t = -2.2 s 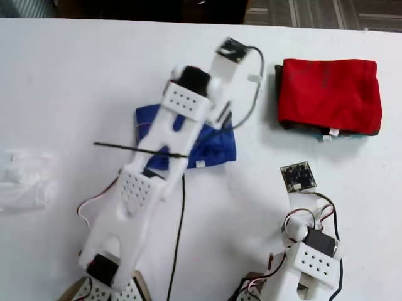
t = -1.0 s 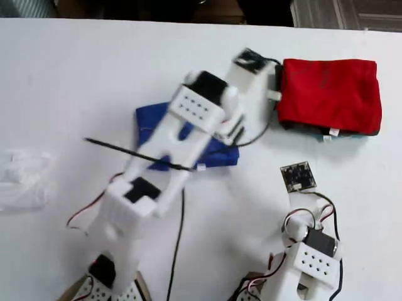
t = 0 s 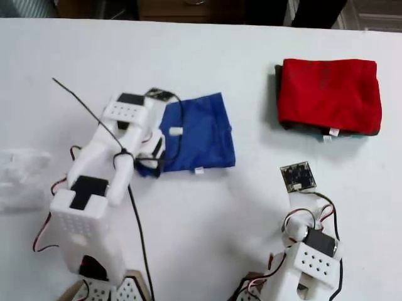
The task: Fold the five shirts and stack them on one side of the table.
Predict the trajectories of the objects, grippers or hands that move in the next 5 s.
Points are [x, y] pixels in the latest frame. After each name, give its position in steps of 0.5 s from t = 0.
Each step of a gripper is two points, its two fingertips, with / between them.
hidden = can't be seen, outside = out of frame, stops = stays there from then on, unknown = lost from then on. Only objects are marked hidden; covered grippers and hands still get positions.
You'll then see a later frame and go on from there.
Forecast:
blue folded shirt: [183, 135] [183, 135] [183, 134] [183, 134] [183, 134] [183, 134] [183, 134] [186, 133] [198, 128] [201, 129] [202, 130]
left gripper: [144, 172]/[150, 174] [146, 156]/[152, 158] [152, 156]/[158, 157] [134, 165]/[140, 166] [110, 176]/[117, 177] [86, 187]/[93, 187] [85, 192]/[91, 192] stops
right gripper: [293, 223]/[298, 224] [293, 223]/[298, 224] [293, 223]/[298, 224] [273, 196]/[282, 196] [247, 163]/[262, 161] [222, 130]/[241, 126] [210, 130]/[230, 124] [210, 130]/[222, 127] [226, 121]/[233, 120] [220, 123]/[237, 120] [217, 132]/[238, 127]

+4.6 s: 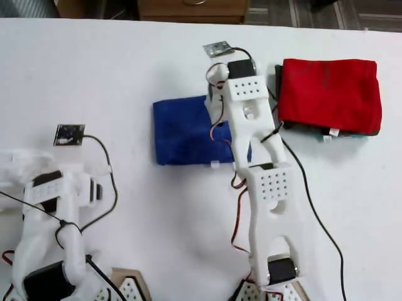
blue folded shirt: [202, 130] [202, 130] [202, 130] [264, 75] [319, 78] [336, 89] [344, 101] [346, 104] stops
right gripper: [218, 124]/[238, 120] [217, 134]/[238, 129] [222, 132]/[229, 130] [259, 89]/[265, 87] [330, 94]/[336, 94] [353, 100]/[360, 101] [364, 106]/[371, 108] [350, 104]/[360, 106] [329, 101]/[343, 102] [311, 102]/[329, 103] [298, 138]/[315, 135]

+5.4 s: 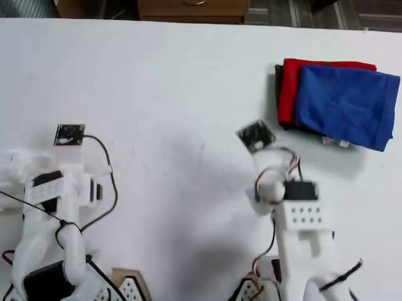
white shirt with cartoon print: [20, 180] [20, 180] [20, 180] [20, 180] [19, 180] [18, 178] [49, 153] [99, 152] [103, 160] [110, 162] [117, 163]
left gripper: [87, 194]/[94, 194] [85, 189]/[92, 189] [33, 191]/[41, 187] outside outside outside [58, 116]/[65, 117] [123, 136]/[133, 141] [123, 151]/[137, 158] [92, 163]/[105, 168] [61, 175]/[74, 178]
right gripper: [261, 208]/[274, 203] [260, 219]/[268, 216] [259, 223]/[266, 221] [259, 223]/[266, 221] [259, 223]/[266, 221] [259, 223]/[266, 221] [259, 223]/[266, 221] [259, 224]/[267, 221] [253, 221]/[262, 217] [237, 213]/[248, 205] [222, 205]/[234, 193]

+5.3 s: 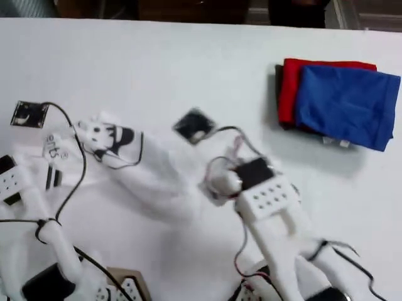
white shirt with cartoon print: [121, 164] [121, 164] [125, 160] [144, 136] [155, 135] [157, 135] [157, 135] [157, 136] [154, 137] [150, 137] [144, 139]
left gripper: [43, 182]/[55, 184] [39, 188]/[49, 189] [35, 193]/[44, 193] [35, 193]/[44, 193] [63, 187]/[77, 191] [78, 177]/[104, 184] [82, 178]/[109, 189] [86, 178]/[106, 187] [80, 161]/[93, 167] [71, 139]/[78, 141] [66, 133]/[72, 134]
right gripper: [212, 200]/[226, 186] [186, 195]/[198, 183] [174, 180]/[183, 171] [212, 124]/[219, 121] [225, 121]/[238, 115] [248, 120]/[264, 115] [249, 121]/[265, 116] [249, 125]/[265, 120] [240, 150]/[256, 142] [228, 181]/[245, 169] [211, 191]/[228, 178]

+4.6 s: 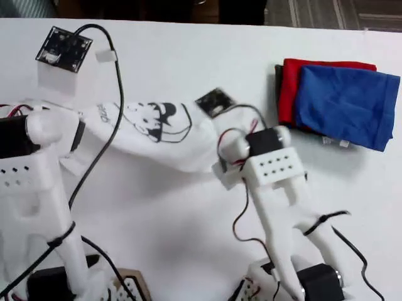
white shirt with cartoon print: [150, 137] [143, 140] [143, 139] [143, 142] [143, 149] [148, 148] [155, 138] [153, 138] [145, 129] [145, 125] [146, 125]
left gripper: [69, 134]/[75, 136] [65, 132]/[72, 134] [65, 132]/[72, 133] [56, 129]/[62, 130] [50, 132]/[57, 133] [59, 134]/[66, 135] [74, 126]/[80, 128] [74, 125]/[80, 126] stops
right gripper: [226, 187]/[243, 174] [207, 192]/[224, 179] [207, 166]/[220, 157] [223, 162]/[232, 157] [236, 167]/[242, 162] [240, 160]/[247, 156] [230, 133]/[242, 128] [198, 135]/[213, 128] [198, 113]/[206, 109] [208, 109]/[215, 106] [209, 118]/[221, 114]

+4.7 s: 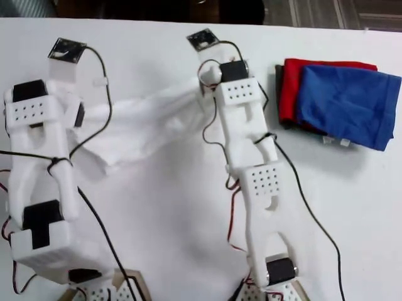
white shirt with cartoon print: [146, 124] [145, 126] [146, 130] [158, 150] [175, 186] [185, 194] [185, 194] [185, 194] [185, 194] [184, 194] [185, 191]
left gripper: [72, 122]/[79, 124] [71, 123]/[78, 124] [65, 119]/[71, 121] [57, 123]/[63, 125] [67, 166]/[73, 167] [67, 165]/[73, 167] [67, 165]/[73, 166] [67, 165]/[73, 166] [65, 165]/[71, 167] stops
right gripper: [210, 111]/[218, 108] [210, 119]/[222, 115] [219, 121]/[225, 119] [242, 156]/[249, 152] [255, 223]/[267, 216] [249, 193]/[268, 182] [186, 150]/[204, 138] [185, 143]/[203, 135] [189, 149]/[202, 143] [193, 152]/[202, 148] [198, 145]/[206, 141]

